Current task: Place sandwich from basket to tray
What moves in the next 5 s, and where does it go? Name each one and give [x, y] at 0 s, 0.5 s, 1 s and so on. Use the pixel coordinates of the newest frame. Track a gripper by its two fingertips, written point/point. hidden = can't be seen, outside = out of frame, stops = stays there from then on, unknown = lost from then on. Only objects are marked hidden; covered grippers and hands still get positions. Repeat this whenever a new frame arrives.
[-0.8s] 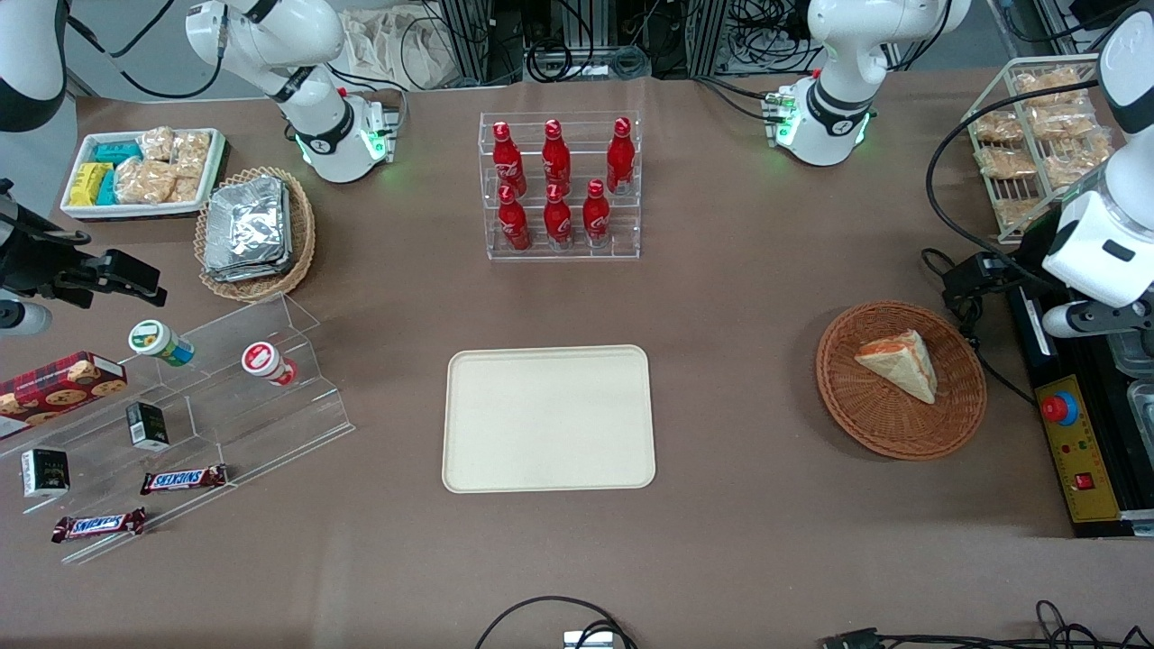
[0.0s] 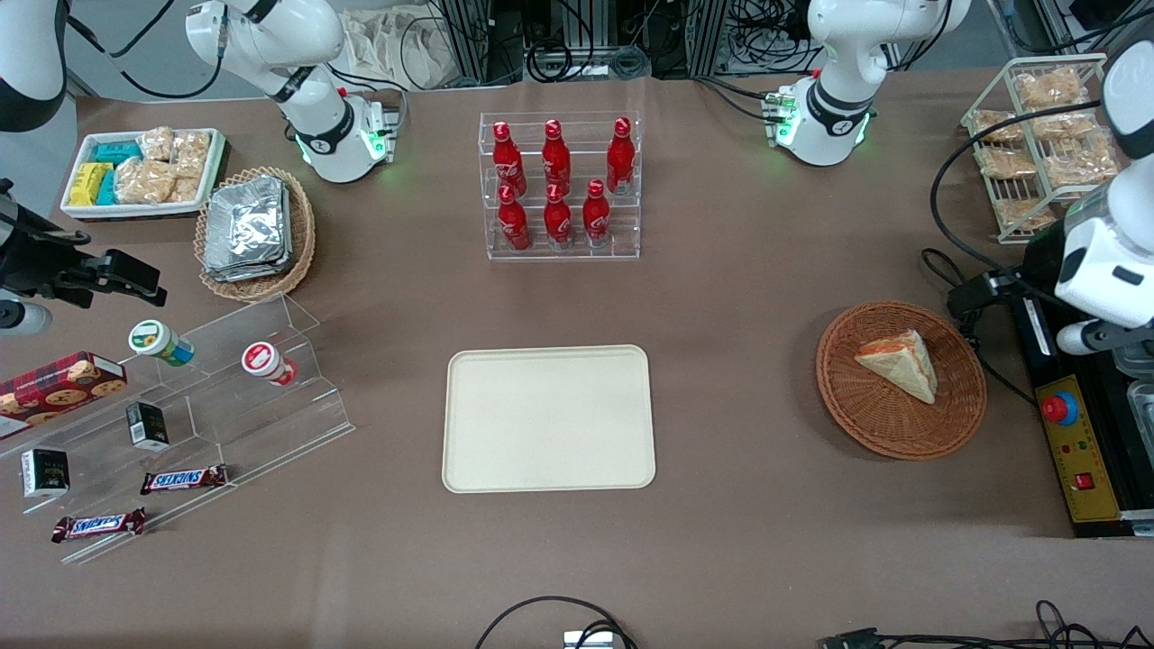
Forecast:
triangular sandwich: [902, 364] [902, 364] [902, 364] [902, 364] [902, 364] [902, 364] [902, 364] [898, 367] [889, 373] [869, 385] [824, 393]
gripper: [953, 312]/[1019, 293] [920, 340]/[974, 314] [899, 357]/[939, 325] [914, 361]/[944, 325] [895, 368]/[919, 331] [887, 372]/[910, 335] [886, 371]/[906, 339] [892, 361]/[897, 352] [884, 356]/[891, 350] [865, 364]/[874, 361] [822, 368]/[832, 366]

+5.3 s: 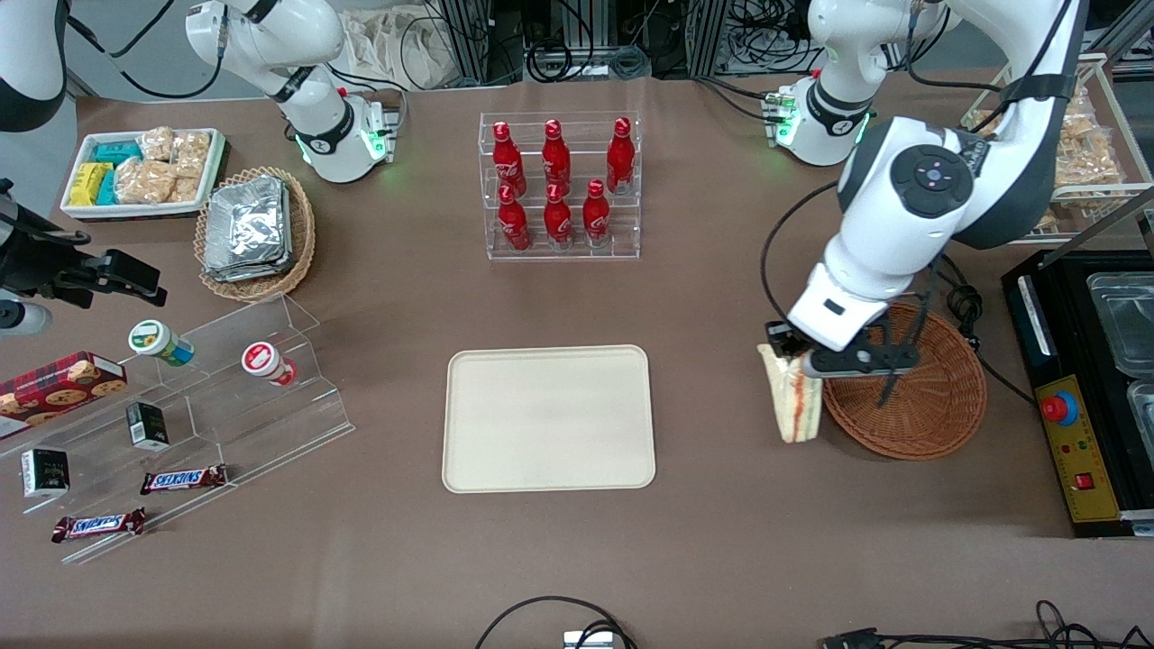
triangular sandwich: [792, 393] [708, 397] [636, 415] [615, 416] [604, 416] stops
gripper: [788, 363]/[799, 363] [703, 365]/[715, 365] [635, 387]/[646, 387] [609, 395]/[619, 395] [604, 396]/[613, 397] [601, 396]/[619, 398] [587, 401]/[631, 401] [591, 413]/[643, 406] [658, 418]/[715, 395] [765, 430]/[825, 401] [860, 406]/[924, 378]

